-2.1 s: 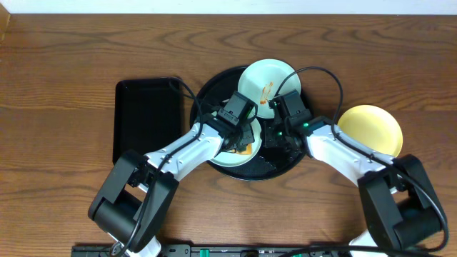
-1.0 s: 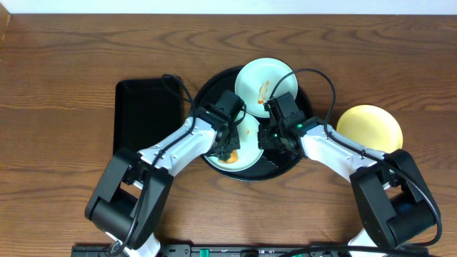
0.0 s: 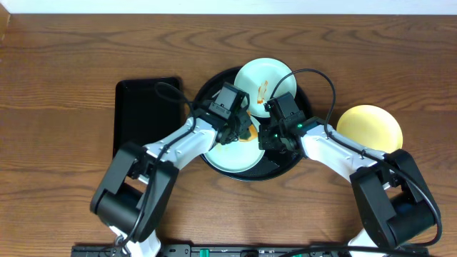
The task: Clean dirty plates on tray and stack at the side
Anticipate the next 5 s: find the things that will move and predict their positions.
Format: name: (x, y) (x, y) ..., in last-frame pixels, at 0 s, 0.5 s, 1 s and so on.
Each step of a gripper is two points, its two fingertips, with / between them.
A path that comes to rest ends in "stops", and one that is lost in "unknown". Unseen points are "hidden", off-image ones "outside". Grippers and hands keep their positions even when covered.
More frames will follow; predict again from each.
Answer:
pale green plate: (233, 141) (236, 140) (239, 138) (254, 131) (277, 121) (301, 111) (336, 111) (356, 120) (360, 129) (364, 131) (369, 134)
yellow and green sponge: (246, 128) (225, 128) (203, 128) (186, 129) (170, 130) (154, 131) (155, 131) (158, 131) stops
robot's left gripper: (243, 126)/(244, 125) (241, 137)/(242, 137) (207, 129)/(208, 129) (164, 120)/(165, 120) (146, 117)/(148, 117) (147, 126)/(149, 125) (151, 128)/(152, 128) (161, 126)/(163, 126) (153, 121)/(159, 119) (159, 113)/(170, 112) (146, 119)/(160, 117)
robot's right gripper: (263, 138)/(263, 138) (263, 138)/(263, 138) (265, 136)/(265, 136) (292, 112)/(292, 112) (297, 101)/(297, 101) (325, 103)/(325, 103) (371, 115)/(371, 115) (390, 133)/(390, 133) (388, 129)/(396, 133) (318, 87)/(336, 92) (287, 100)/(303, 102)

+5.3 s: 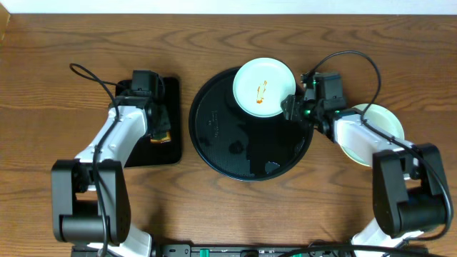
pale green plate: (264, 87) (263, 89) (258, 106) (260, 116) stops
yellow and green sponge: (161, 130) (161, 131) (160, 131) (165, 130) (166, 129) (166, 130) (168, 128) (168, 128) (169, 129) (166, 120) (165, 114)
robot's left gripper: (145, 128)/(159, 125) (147, 131)/(158, 129) (150, 131)/(156, 129) (151, 131)/(164, 128) (151, 124)/(165, 120) (164, 128)/(166, 128) (159, 113)/(162, 112) (158, 123)/(168, 119) (164, 126)/(166, 126) (159, 113)/(161, 112) (159, 113)/(160, 113)
robot's right gripper: (282, 104)/(297, 106) (285, 103)/(293, 105) (286, 107)/(286, 107) (289, 120)/(289, 120) stops

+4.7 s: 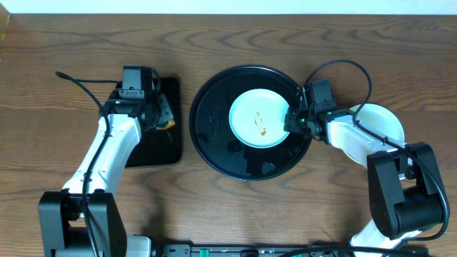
pale green plate: (260, 119) (260, 119) (260, 119) (260, 119) (260, 119) (259, 119) (259, 119) (252, 127) (249, 129) stops
yellow and green sponge: (165, 116) (164, 113) (164, 109) (163, 106) (169, 118) (179, 120) (181, 106) (198, 106) (230, 115) (253, 125) (257, 132)
robot's left gripper: (159, 113)/(160, 113) (159, 113)/(160, 113) (159, 107)/(161, 106) (158, 106)/(159, 106) (167, 117)/(169, 117) (184, 119)/(185, 118) (180, 106)/(181, 106) (197, 105)/(199, 105) (238, 117)/(239, 116) (256, 126)/(258, 126) (258, 134)/(259, 133)
robot's right gripper: (290, 121)/(290, 121) (289, 121)/(289, 121) (286, 111)/(293, 112) (288, 115)/(294, 116) (289, 118)/(292, 118) (287, 119)/(291, 120) (287, 121)/(291, 122) (280, 128)/(280, 128) stops

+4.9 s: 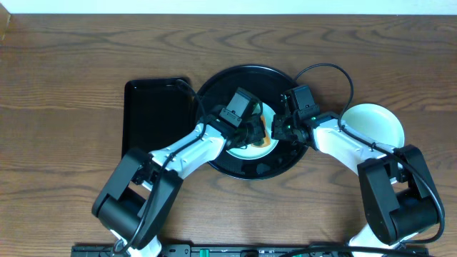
pale green plate: (248, 129) (248, 129) (247, 128) (251, 118) (269, 103) (281, 95) (299, 96) (321, 101) (344, 106) (371, 134) (371, 135)
yellow and green sponge: (258, 132) (247, 131) (210, 118) (165, 116) (163, 130) (161, 134) (163, 132) (167, 131) (172, 130) stops
robot's left gripper: (259, 132)/(260, 131) (242, 130)/(244, 129) (211, 115)/(213, 115) (158, 115)/(159, 114) (161, 131)/(163, 130) (166, 132)/(168, 131) (164, 129)/(165, 129) (171, 128)/(174, 128) (169, 126)/(178, 127) (158, 112)/(181, 115) (142, 128)/(169, 124)
robot's right gripper: (277, 129)/(277, 129) (277, 129)/(277, 129) (276, 127)/(276, 127) (280, 107)/(280, 107) (300, 88)/(300, 88) (305, 84)/(305, 84) (313, 84)/(313, 84) (335, 89)/(335, 89) (382, 115)/(382, 115) (405, 131)/(416, 138) (368, 114)/(393, 127)

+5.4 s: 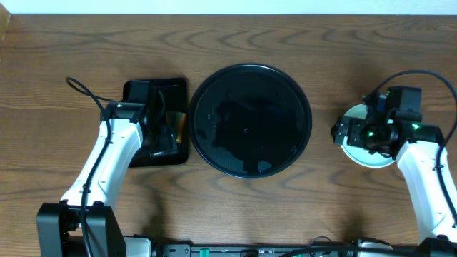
robot's left gripper: (138, 156)/(168, 150) (128, 151)/(161, 144) (115, 169)/(151, 162) (116, 172)/(152, 164) (116, 172)/(152, 165) (116, 172)/(152, 165) (117, 172)/(153, 165) (117, 172)/(153, 165) (117, 172)/(153, 165) (117, 172)/(153, 165) (124, 163)/(157, 157)
robot's right gripper: (332, 132)/(365, 139) (330, 137)/(368, 140) (343, 150)/(385, 153) (342, 156)/(384, 158) (346, 153)/(389, 155) (350, 146)/(394, 146) (336, 144)/(377, 143) (333, 148)/(373, 145) stops

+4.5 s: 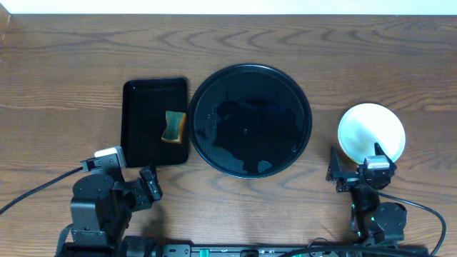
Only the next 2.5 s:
robot's left gripper: (117, 172)/(153, 165) (124, 163)/(157, 157) (128, 147)/(160, 144) stops

